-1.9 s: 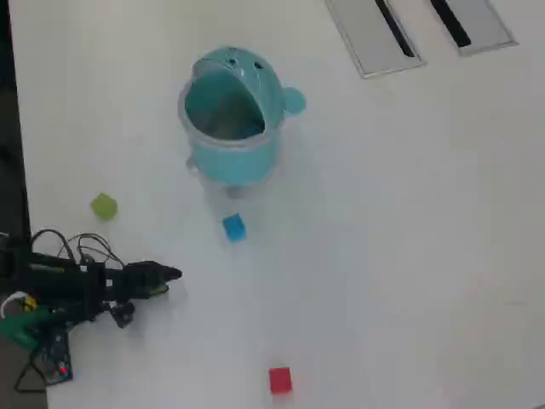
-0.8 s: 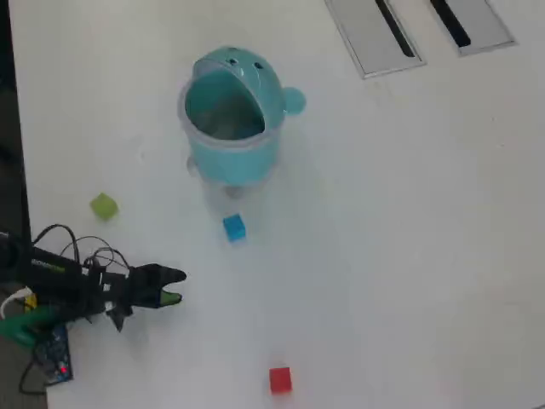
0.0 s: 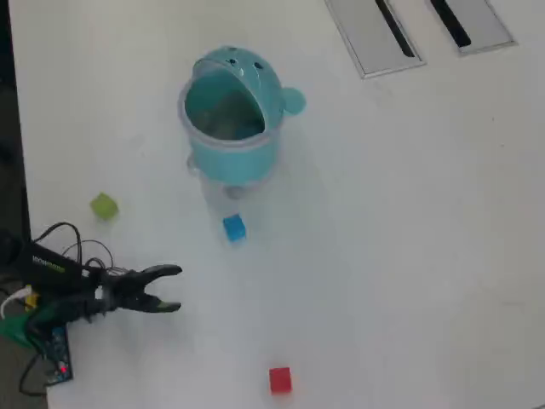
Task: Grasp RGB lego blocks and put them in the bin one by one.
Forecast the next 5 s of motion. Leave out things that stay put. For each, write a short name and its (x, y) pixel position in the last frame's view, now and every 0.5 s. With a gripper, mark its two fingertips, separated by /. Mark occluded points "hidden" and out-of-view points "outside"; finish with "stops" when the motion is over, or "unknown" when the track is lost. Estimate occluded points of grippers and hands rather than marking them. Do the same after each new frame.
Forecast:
gripper: (184, 273)/(181, 297) (182, 292)/(172, 316) (183, 306)/(169, 330) (204, 324)/(190, 348) (227, 352)/(212, 375) (250, 381)/(234, 405) outside (273, 372)/(260, 396) (263, 354)/(256, 376) (275, 362)/(270, 386) (288, 367)/(286, 393)

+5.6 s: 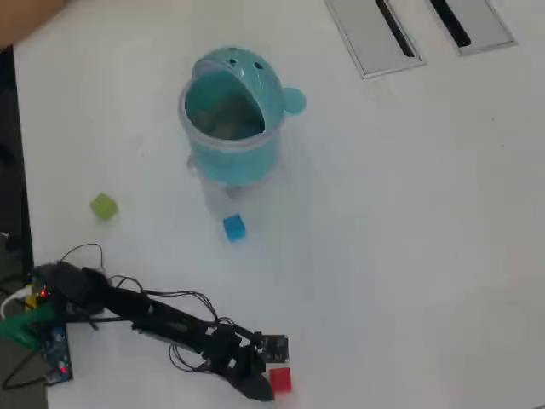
red block: (280, 380) (280, 380) (284, 379) (290, 379) (292, 378) (295, 377) (296, 377) (297, 343) (285, 325) (272, 304) (257, 270)
gripper: (274, 365)/(275, 390) (271, 361)/(272, 385) (273, 354)/(274, 378) (283, 359)/(283, 383) (293, 360)/(291, 383) (303, 371)/(301, 386) (309, 370)/(306, 385) (309, 335)/(306, 351) (299, 322)/(296, 338) (287, 299)/(285, 315) (271, 266)/(269, 283)

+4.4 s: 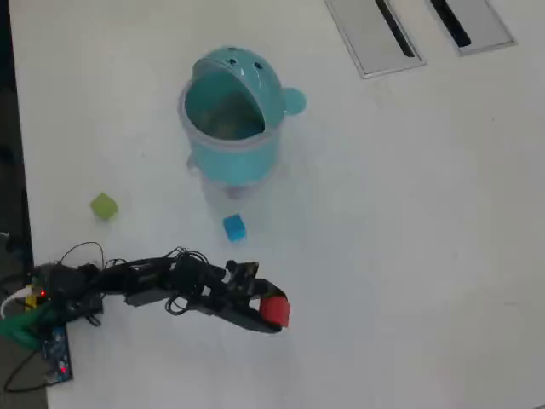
red block: (275, 311) (260, 277) (246, 243) (231, 210) (226, 185) (217, 162) (194, 141) (172, 124) (173, 114) (186, 101) hidden
gripper: (290, 305)/(287, 321) (275, 271)/(272, 288) (259, 245)/(257, 261) (244, 198)/(246, 214) (234, 166)/(239, 180) (228, 151)/(234, 164) (193, 122)/(202, 132) (171, 109)/(182, 116) (176, 104)/(188, 111) (186, 84)/(197, 89) (199, 86)/(211, 92)

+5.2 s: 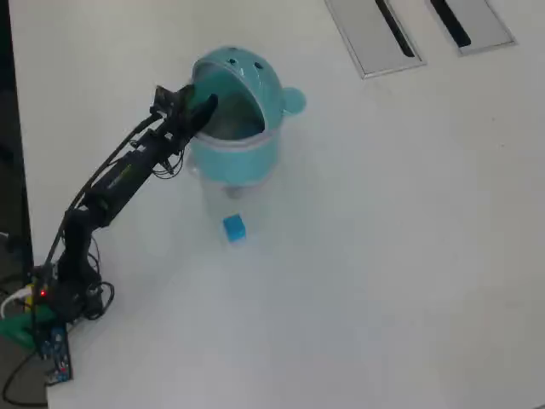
gripper: (197, 83)/(212, 90) (183, 74)/(203, 85) (149, 78)/(171, 88) (124, 84)/(147, 92) (114, 112)/(136, 119) (96, 152)/(118, 157) (86, 182)/(108, 184) (79, 196)/(101, 196) (81, 198)/(101, 192) (87, 196)/(104, 186) (91, 205)/(107, 194)

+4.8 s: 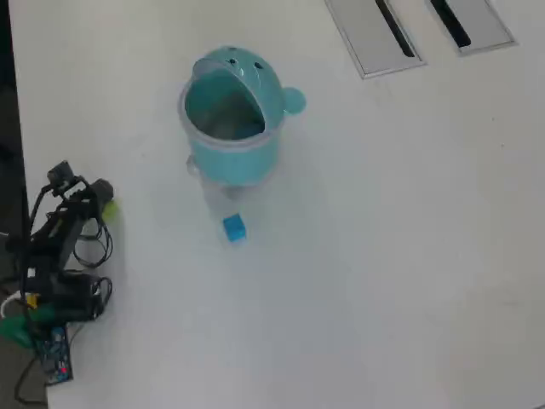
green block: (104, 206) (106, 207) (109, 206) (113, 204) (115, 200) (109, 178) (131, 141) (172, 97) (201, 113) (219, 132) (221, 134)
gripper: (89, 198)/(104, 187) (96, 206)/(108, 196) (105, 196)/(110, 193) (103, 202)/(116, 195) (110, 206)/(123, 199) (107, 187)/(119, 183) (112, 118)/(126, 120) (168, 76)/(182, 84) (199, 91)/(212, 100) (194, 104)/(210, 115) (194, 130)/(209, 144)

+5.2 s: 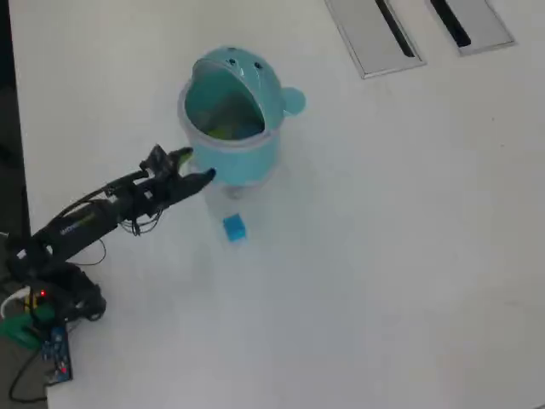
blue block: (234, 228) (234, 228) (234, 228) (234, 228) (235, 228) (237, 225) (232, 197) (219, 153) (217, 133) (215, 113) (214, 101)
gripper: (200, 155)/(213, 170) (210, 186)/(221, 202) (217, 212)/(226, 228) (226, 216)/(235, 231) (232, 219)/(241, 234) (241, 219)/(246, 229) (236, 187)/(243, 198) (220, 137)/(228, 149) (189, 96)/(201, 107) (208, 88)/(220, 97) (210, 87)/(224, 97)

